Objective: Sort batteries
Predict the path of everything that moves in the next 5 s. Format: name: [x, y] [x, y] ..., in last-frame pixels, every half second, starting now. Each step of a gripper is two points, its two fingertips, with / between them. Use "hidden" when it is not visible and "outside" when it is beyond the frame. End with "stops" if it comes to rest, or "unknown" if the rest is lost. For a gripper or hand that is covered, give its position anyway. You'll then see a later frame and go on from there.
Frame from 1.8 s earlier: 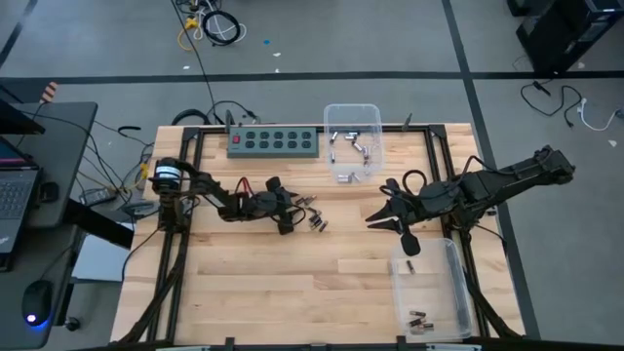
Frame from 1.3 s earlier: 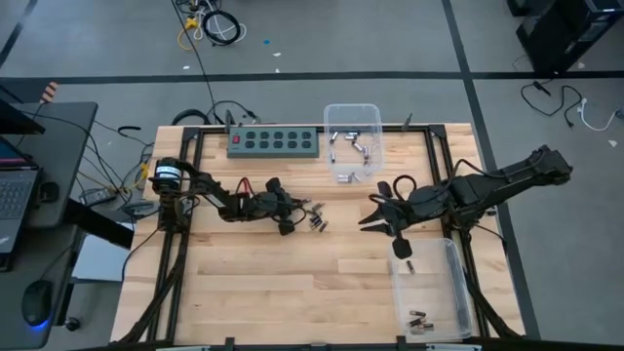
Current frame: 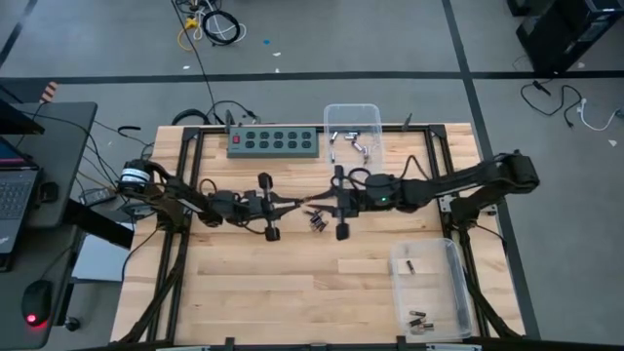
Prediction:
black and copper battery: [301, 202] [306, 203] [308, 204] [309, 207] [310, 207] [329, 200] [392, 230] [425, 264] [421, 282] [408, 303] [408, 309]
robot's left gripper: [299, 200]/[299, 203] [301, 204]/[301, 207] [305, 203]/[305, 206] [305, 206]/[305, 208] [306, 204]/[306, 211] [308, 195]/[310, 207] [307, 192]/[310, 204] [307, 191]/[310, 203] [307, 191]/[310, 203] [307, 197]/[310, 208] [304, 206]/[305, 216]
robot's right gripper: [307, 204]/[307, 200] [300, 209]/[299, 200] [300, 211]/[299, 202] [300, 216]/[299, 207] [300, 213]/[300, 210] [325, 202]/[325, 199] [390, 238]/[390, 236] [433, 274]/[434, 272] [431, 278]/[433, 275] [403, 268]/[403, 265] [380, 238]/[378, 234]

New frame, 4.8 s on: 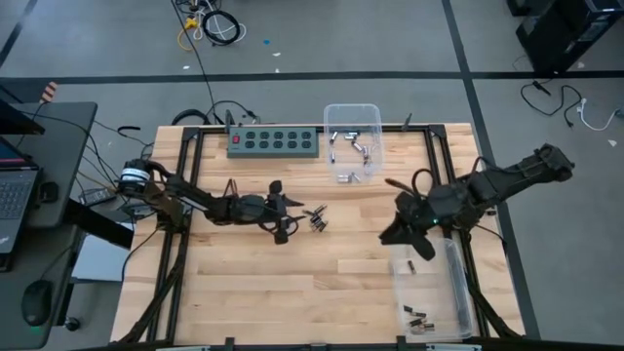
black and copper battery: [309, 213] [309, 213] [309, 213] [309, 213] [307, 212] [303, 206] [300, 202] [296, 203] [300, 200] stops
robot's left gripper: [304, 205]/[306, 216] [305, 205]/[305, 216] [306, 207]/[305, 217] [305, 209]/[305, 216] [302, 212]/[302, 213] [300, 207]/[300, 208] [292, 193]/[292, 194] [295, 201]/[295, 202] [297, 198]/[297, 199] stops
robot's right gripper: [383, 245]/[382, 241] [379, 236]/[378, 232] [378, 234]/[377, 229] [376, 229]/[375, 225] [376, 229]/[375, 225] [362, 219]/[361, 213] [316, 217]/[316, 211] [301, 206]/[301, 201] [301, 208]/[302, 197] [301, 205]/[302, 194] [301, 197]/[301, 192]

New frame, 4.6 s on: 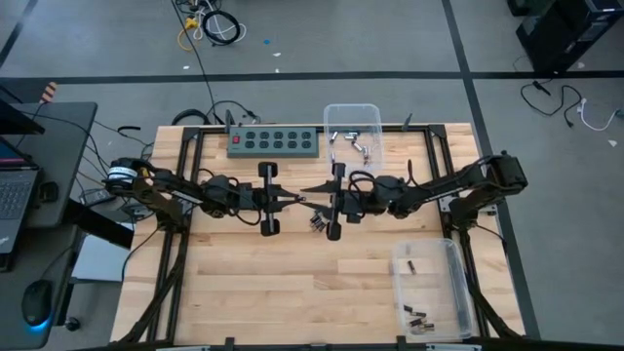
black and copper battery: [300, 199] [301, 195] [302, 191] [313, 189] [356, 201] [401, 240] [402, 262] [405, 277] [410, 278] stops
robot's left gripper: [298, 198]/[298, 199] [300, 197]/[300, 198] [302, 186]/[303, 196] [304, 175]/[307, 188] [305, 177]/[308, 189] [305, 178]/[309, 191] [305, 179]/[309, 192] [306, 195]/[307, 207] [307, 210]/[308, 222] [312, 208]/[314, 219] [312, 208]/[314, 218]
robot's right gripper: [301, 201]/[302, 191] [301, 196]/[301, 193] [301, 193]/[301, 192] [310, 185]/[310, 183] [355, 200]/[355, 199] [405, 241]/[405, 240] [411, 262]/[412, 259] [390, 260]/[389, 255] [374, 232]/[373, 226] stops

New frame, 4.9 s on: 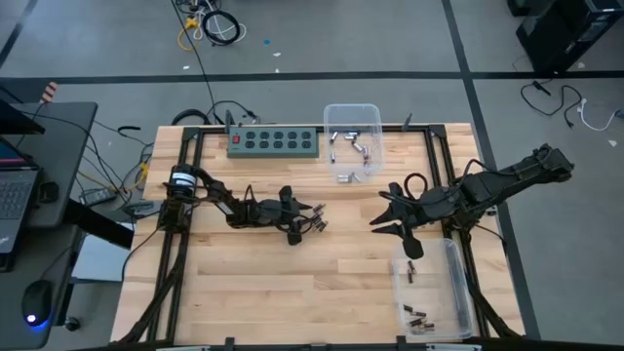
black and copper battery: [319, 208] [317, 205] [315, 202] [315, 201] [316, 200] [316, 199] [316, 195] [317, 203] [313, 201] [314, 200] [318, 204]
robot's left gripper: [312, 208]/[314, 218] [312, 205]/[314, 216] [310, 196]/[313, 206] [310, 196]/[312, 206] [310, 198]/[312, 205] [310, 198]/[310, 199] [310, 192]/[311, 193] [309, 204]/[309, 205] [307, 203]/[307, 204] [307, 200]/[307, 201] [311, 204]/[311, 205]
robot's right gripper: [373, 232]/[372, 226] [370, 223]/[370, 218] [361, 224]/[361, 218] [354, 222]/[354, 216] [352, 220]/[352, 215] [350, 217]/[350, 211] [348, 216]/[348, 210] [326, 214]/[326, 208] [320, 215]/[320, 203] [323, 203]/[325, 190] [320, 210]/[320, 196]

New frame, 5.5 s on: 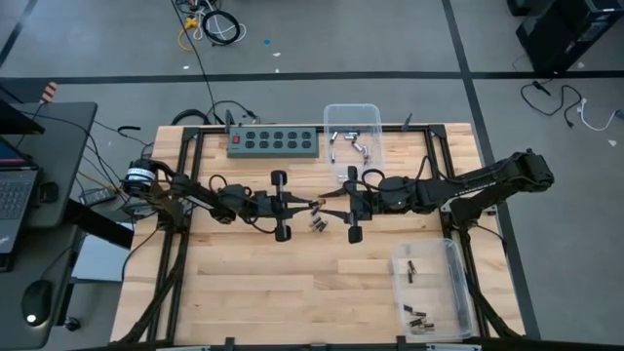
black and copper battery: [319, 203] [322, 203] [324, 203] [336, 206] [368, 212] [403, 239] [421, 258] [427, 263] stops
robot's left gripper: [312, 203]/[312, 205] [317, 203]/[317, 205] [316, 203]/[316, 204] [318, 194]/[319, 207] [318, 194]/[319, 207] [317, 192]/[319, 204] [316, 191]/[319, 204] [314, 200]/[316, 212] stops
robot's right gripper: [320, 210]/[319, 198] [319, 206]/[319, 199] [320, 205]/[320, 202] [320, 205]/[320, 202] [350, 207]/[350, 203] [413, 246]/[414, 243] [417, 258]/[419, 254] [401, 244]/[402, 239] [379, 222]/[381, 216] [377, 219]/[378, 214] [377, 217]/[378, 212]

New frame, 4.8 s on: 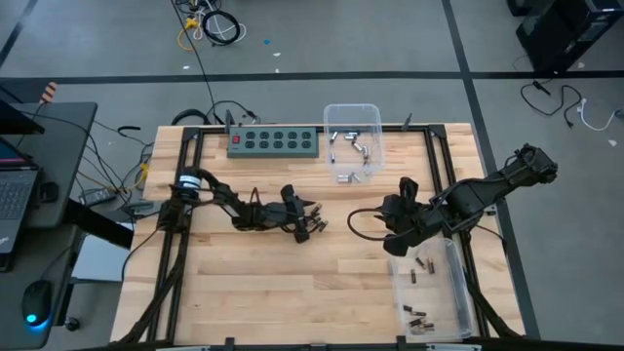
black and copper battery: [316, 209] [316, 209] [317, 210] [318, 207] [311, 202] [312, 204] [319, 209] [326, 211] [331, 208] [331, 206] [332, 203]
robot's left gripper: [316, 203]/[319, 213] [312, 205]/[316, 215] [313, 209]/[313, 211] [316, 207]/[317, 209] [308, 197]/[309, 199] [306, 203]/[307, 206] [314, 204]/[315, 208] [322, 206]/[323, 210] [327, 204]/[327, 207] stops
robot's right gripper: [377, 217]/[378, 212] [376, 217]/[378, 212] [376, 217]/[378, 212] [370, 217]/[371, 212] [346, 218]/[347, 212] [332, 215]/[332, 209] [334, 224]/[333, 212] [336, 222]/[334, 209] [328, 212]/[327, 201] stops

